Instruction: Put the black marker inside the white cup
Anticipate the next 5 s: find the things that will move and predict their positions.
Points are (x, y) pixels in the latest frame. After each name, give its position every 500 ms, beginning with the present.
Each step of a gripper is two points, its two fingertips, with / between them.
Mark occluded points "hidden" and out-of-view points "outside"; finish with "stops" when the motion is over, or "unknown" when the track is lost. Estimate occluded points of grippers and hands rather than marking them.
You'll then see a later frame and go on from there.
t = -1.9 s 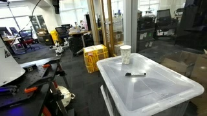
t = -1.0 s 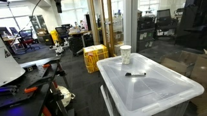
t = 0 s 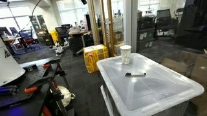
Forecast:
gripper: outside/(86, 3) outside/(98, 2) outside/(109, 2) (121, 1)/(117, 8) (126, 15)/(121, 18) (129, 27)/(124, 27) (131, 36)/(125, 35) (132, 42)/(126, 39) (131, 43)/(126, 40) (131, 53)/(126, 49) (135, 59)/(130, 53)

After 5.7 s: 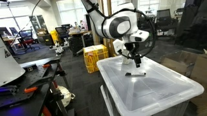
black and white marker: (136, 74) (136, 74) (136, 74) (136, 74) (136, 74) (135, 74) (135, 73) (136, 73) (138, 72) (140, 70) (142, 68)
gripper: (138, 67)/(134, 59) (141, 67)/(136, 60) (140, 71)/(135, 63) (139, 73)/(134, 66) (139, 75)/(134, 67) (139, 75)/(135, 69) (138, 74)/(137, 72) (138, 74)/(137, 72) (141, 73)/(140, 71) (144, 70)/(142, 69) (145, 68)/(144, 67)

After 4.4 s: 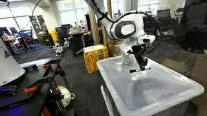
black and white marker: (140, 70) (142, 68) (143, 65) (143, 60) (146, 56) (149, 53) (149, 50) (150, 46) (149, 43) (147, 42) (146, 41)
gripper: (143, 70)/(142, 69) (145, 68)/(144, 67) (146, 64)/(145, 64) (147, 58)/(146, 58) (150, 53)/(149, 53) (152, 50)/(152, 50) (153, 46)/(152, 47) (153, 42)/(152, 43) (151, 39)/(150, 40) (150, 39)/(149, 40) (149, 39)/(149, 40)

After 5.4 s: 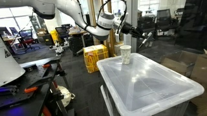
black and white marker: (145, 40) (142, 38) (140, 36) (136, 37) (134, 37) (132, 36) (130, 37) (128, 38) (128, 37) (127, 40) (126, 49)
gripper: (148, 37)/(147, 38) (145, 35)/(144, 36) (142, 33)/(141, 34) (137, 34)/(136, 35) (134, 34)/(133, 35) (134, 34)/(133, 35) (131, 34)/(130, 35) (130, 34)/(129, 35) (130, 34)/(129, 34) (128, 36)/(127, 37) (129, 36)/(126, 37)

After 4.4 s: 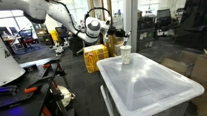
black and white marker: (127, 39) (126, 47) (126, 54) stops
gripper: (128, 35)/(128, 36) (128, 36)/(127, 37) (129, 35)/(125, 37) (130, 30)/(126, 34) (131, 24)/(127, 28) (132, 19)/(127, 24) (132, 15)/(127, 19) (133, 12)/(127, 16) (135, 12)/(129, 15) (138, 11)/(131, 14) (142, 10)/(134, 13)

